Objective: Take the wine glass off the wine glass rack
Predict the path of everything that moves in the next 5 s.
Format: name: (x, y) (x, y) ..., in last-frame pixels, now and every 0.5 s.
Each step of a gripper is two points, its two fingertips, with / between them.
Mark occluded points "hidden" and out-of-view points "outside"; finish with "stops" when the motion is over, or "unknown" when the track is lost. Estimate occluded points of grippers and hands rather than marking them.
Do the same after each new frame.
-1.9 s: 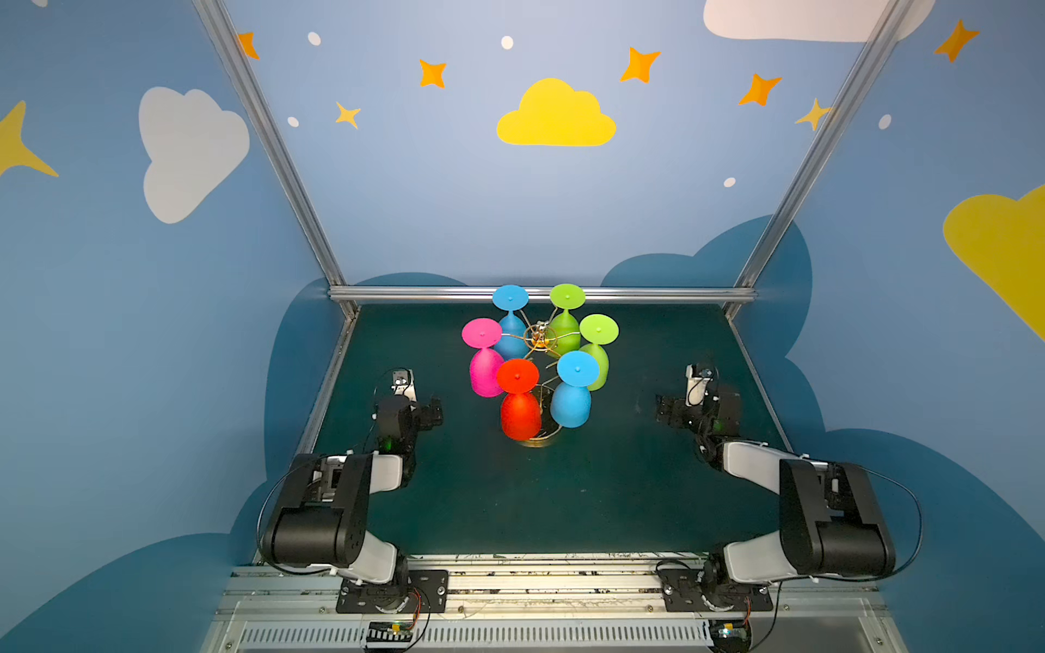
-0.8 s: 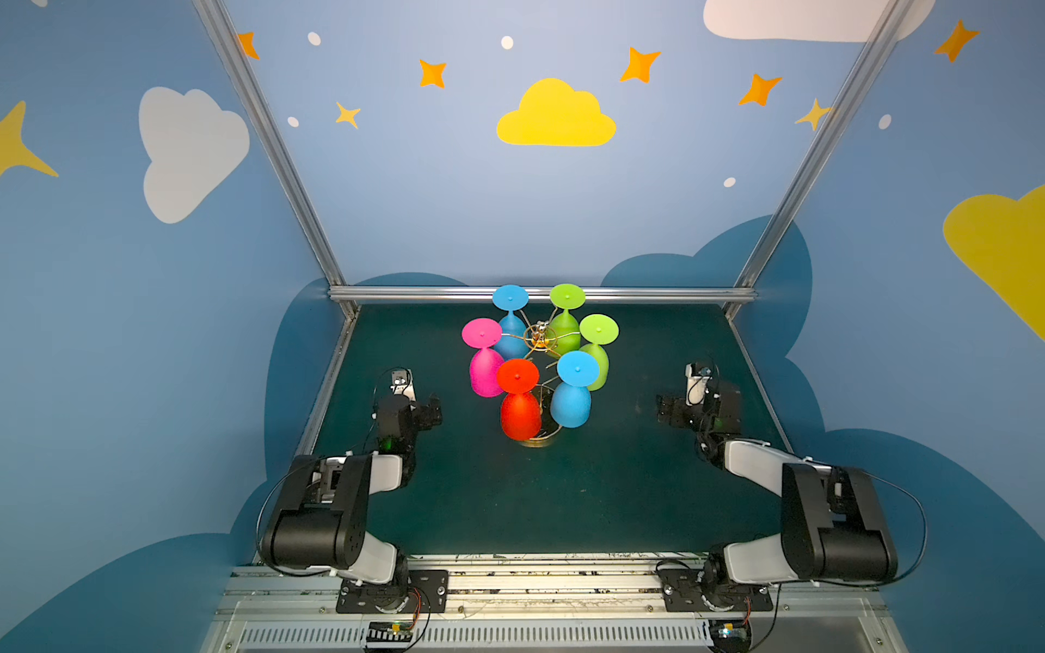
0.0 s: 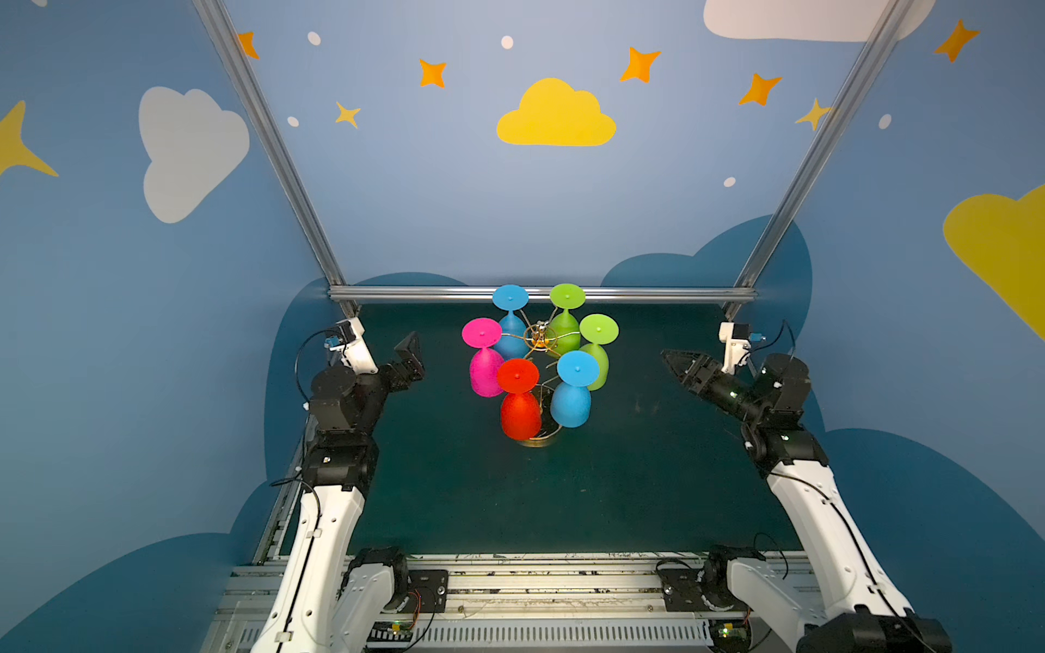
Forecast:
green plastic wine glass: (593, 358) (593, 358) (591, 356) (593, 349) (594, 346) (588, 346) (585, 349) (599, 347) (629, 331) (660, 316) (648, 312)
left gripper: (413, 331)/(416, 346) (431, 338)/(433, 351) (433, 339)/(434, 351) (434, 340)/(434, 351) (434, 340)/(434, 351) (434, 341)/(434, 352) (434, 342)/(434, 353) (443, 337)/(443, 348) (466, 321)/(465, 332) (489, 305)/(486, 316) (529, 304)/(526, 314)
right gripper: (666, 349)/(663, 358) (629, 323)/(629, 333) (614, 324)/(614, 331) (609, 320)/(609, 325) (609, 317)/(609, 322) (599, 319)/(599, 324) (594, 323)/(594, 328) (607, 322)/(607, 327) (638, 311)/(638, 317) (670, 300)/(669, 306) (659, 299)/(657, 306)

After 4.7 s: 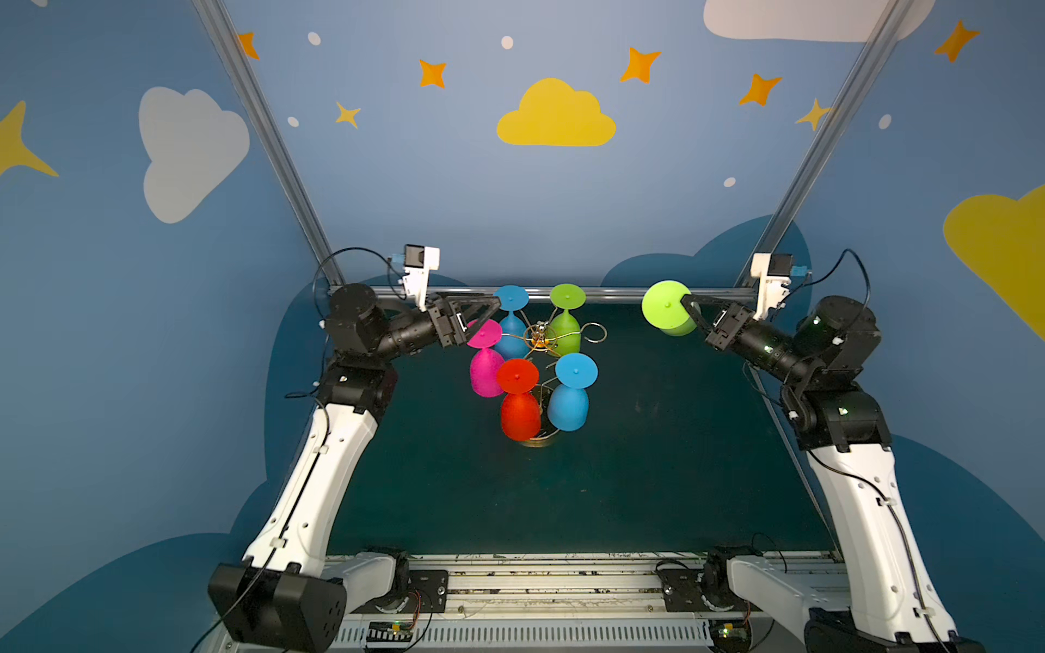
green plastic wine glass: (673, 310) (632, 314) (598, 316) (593, 312) (593, 303) (593, 307) (591, 306) (598, 306) (620, 306) (634, 309) (621, 317)
left gripper: (498, 299)/(495, 310) (549, 308)/(547, 317) (590, 314)/(590, 320) (590, 304)/(590, 309) (587, 284)/(587, 289) (586, 283)/(586, 288) (585, 281)/(585, 286) (577, 279)/(582, 287) (563, 277)/(580, 295) stops
right gripper: (682, 295)/(681, 302) (643, 302)/(641, 308) (609, 307)/(608, 313) (615, 306)/(608, 316) (653, 309)/(624, 333) (632, 304)/(600, 332) (612, 299)/(581, 328) (615, 302)/(583, 329) (634, 311)/(604, 330) (647, 320)/(618, 333) (635, 327)/(607, 339)

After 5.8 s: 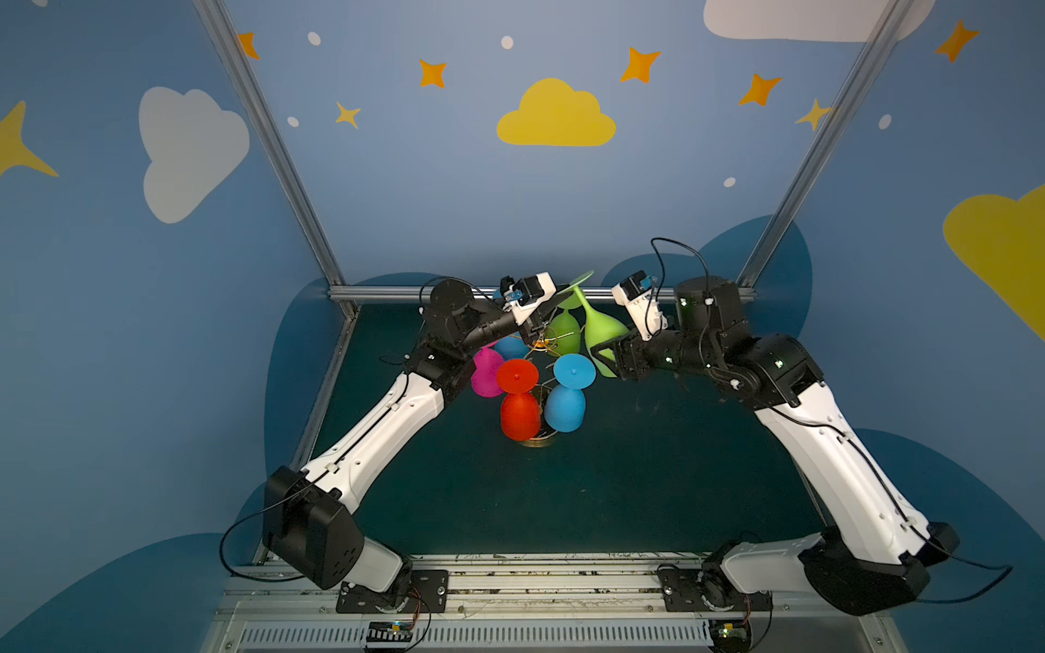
green plastic wine glass: (601, 331) (599, 314) (596, 297) (588, 283) (586, 287) (586, 292) (594, 291) (638, 288) (678, 311) (651, 338) (640, 344)
left gripper: (567, 289)/(572, 294) (557, 282)/(561, 286) (547, 274)/(551, 279) (540, 269)/(542, 274) (539, 273)/(540, 278) (539, 277)/(540, 282) (530, 273)/(539, 283) (500, 273)/(527, 295) (459, 297)/(460, 310) (429, 335)/(431, 347) (428, 339)/(430, 350)
right gripper: (616, 338)/(589, 349) (642, 331)/(615, 342) (668, 323)/(641, 335) (656, 326)/(637, 337) (645, 315)/(634, 322) (618, 303)/(613, 308) (624, 290)/(621, 295) (669, 290)/(666, 296) (707, 309)/(704, 316) (670, 325)/(668, 335) (653, 328)/(651, 337)

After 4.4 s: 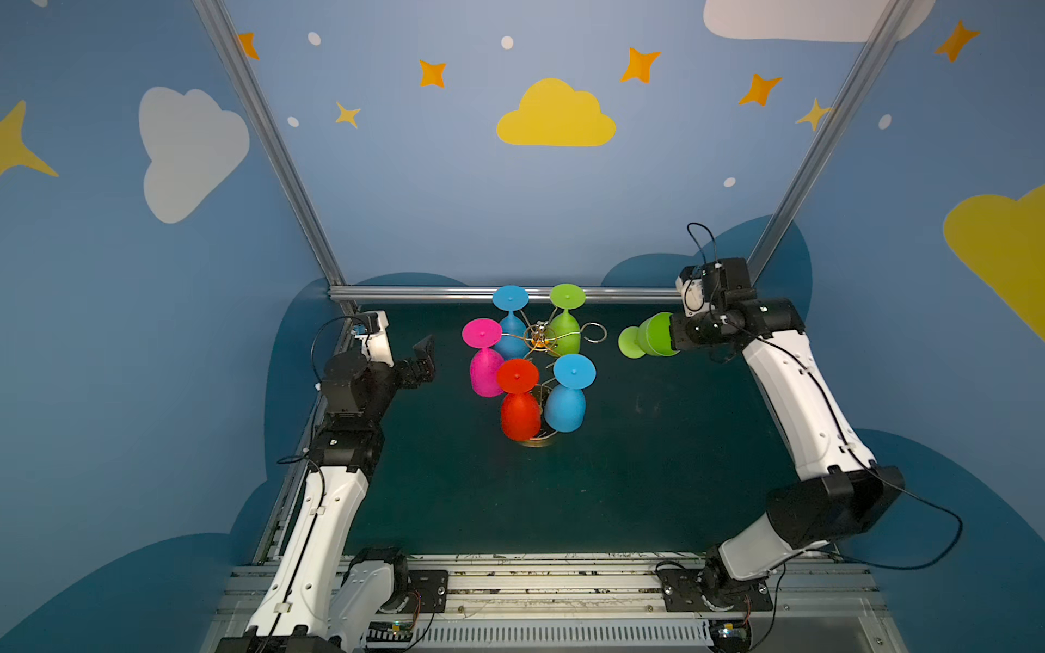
green plastic wine glass: (653, 336) (642, 343) (632, 349) stops
blue plastic wine glass: (568, 397) (568, 397) (568, 397) (568, 397) (568, 397) (568, 397) (568, 397) (570, 394) (573, 388) (577, 383) (576, 376)
right gripper: (673, 325)/(671, 335) (657, 327)/(654, 336) (642, 330)/(638, 338) (638, 328)/(635, 338) (657, 307)/(653, 316) (660, 327)/(656, 335) (637, 358)/(632, 365) (604, 359)/(601, 365) (595, 358)/(593, 364) (588, 358)/(586, 362) (587, 351)/(585, 355)

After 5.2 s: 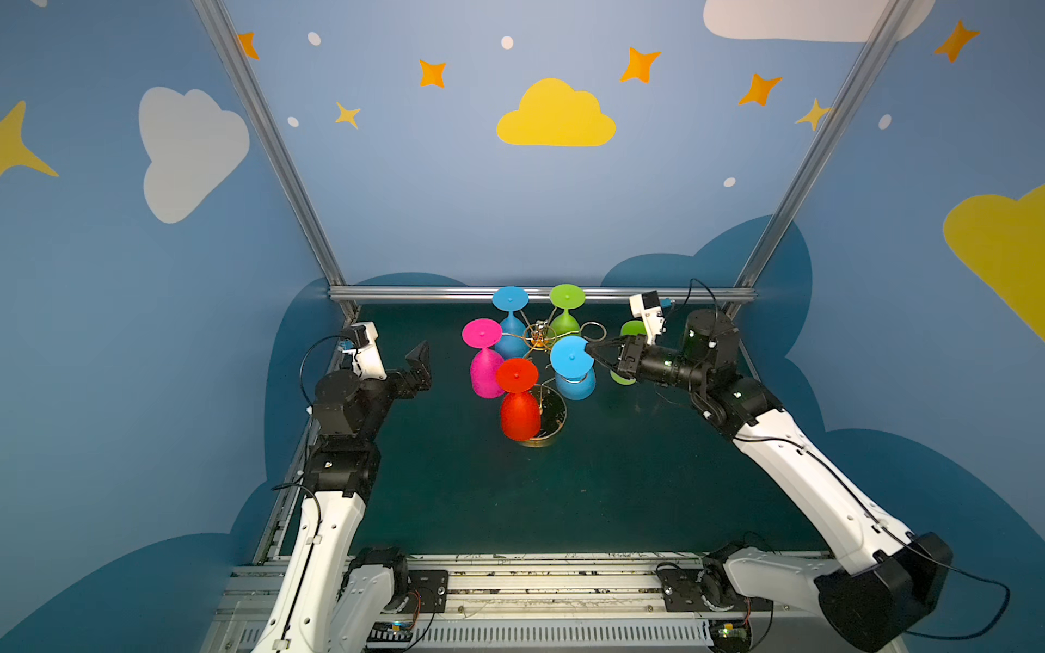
blue plastic wine glass: (573, 371) (568, 372) (564, 369) (567, 379) (580, 394) (619, 389) (643, 350) (626, 311) (594, 305) (581, 304) (576, 297)
left gripper: (424, 340)/(426, 351) (424, 340)/(426, 351) (424, 340)/(426, 351) (424, 339)/(426, 351) (423, 338)/(426, 350) (428, 330)/(433, 340) (460, 312)/(464, 321) (520, 305)/(520, 313) (562, 307)/(563, 314) (575, 313)/(575, 319) (572, 298)/(572, 303)
right gripper: (586, 344)/(585, 349) (579, 344)/(578, 349) (573, 341)/(572, 346) (576, 353)/(575, 358) (587, 369)/(586, 374) (627, 366)/(625, 371) (653, 334)/(651, 339) (642, 299)/(640, 304) (606, 295)/(605, 300) (594, 295)/(592, 300) (617, 298)/(603, 312)

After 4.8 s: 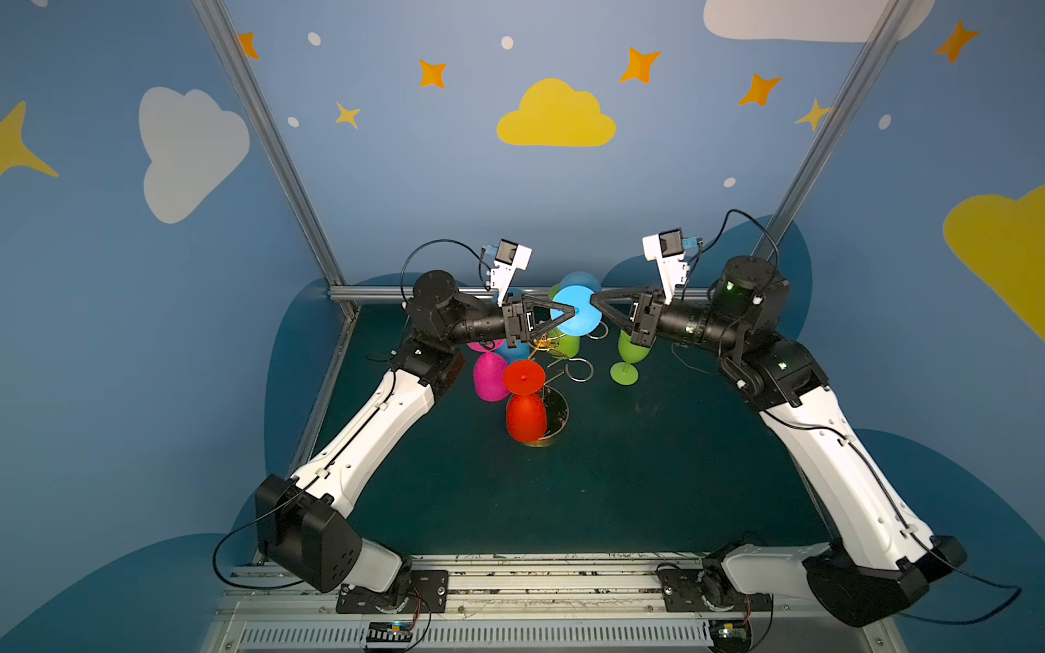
blue plastic wine glass: (576, 302) (576, 291) (578, 292) (581, 293) (594, 294) (616, 295) (616, 311) (610, 331) (600, 340) stops
left gripper: (573, 309)/(573, 313) (572, 286)/(572, 291) (572, 286)/(572, 291) (572, 286)/(572, 291) (564, 283)/(568, 291) (553, 278)/(561, 291) (552, 279)/(567, 299) (555, 280)/(575, 310) (559, 281)/(574, 309) (564, 287)/(570, 298) (563, 299)/(570, 305)
right gripper: (593, 294)/(589, 300) (645, 302)/(619, 325) (626, 299)/(598, 321) (607, 295)/(577, 318) (611, 298)/(580, 318) (630, 305)/(599, 320) (628, 317)/(599, 329) (620, 329)/(594, 341) (610, 337)/(584, 348) (610, 335)/(584, 347) (627, 315)/(601, 333)

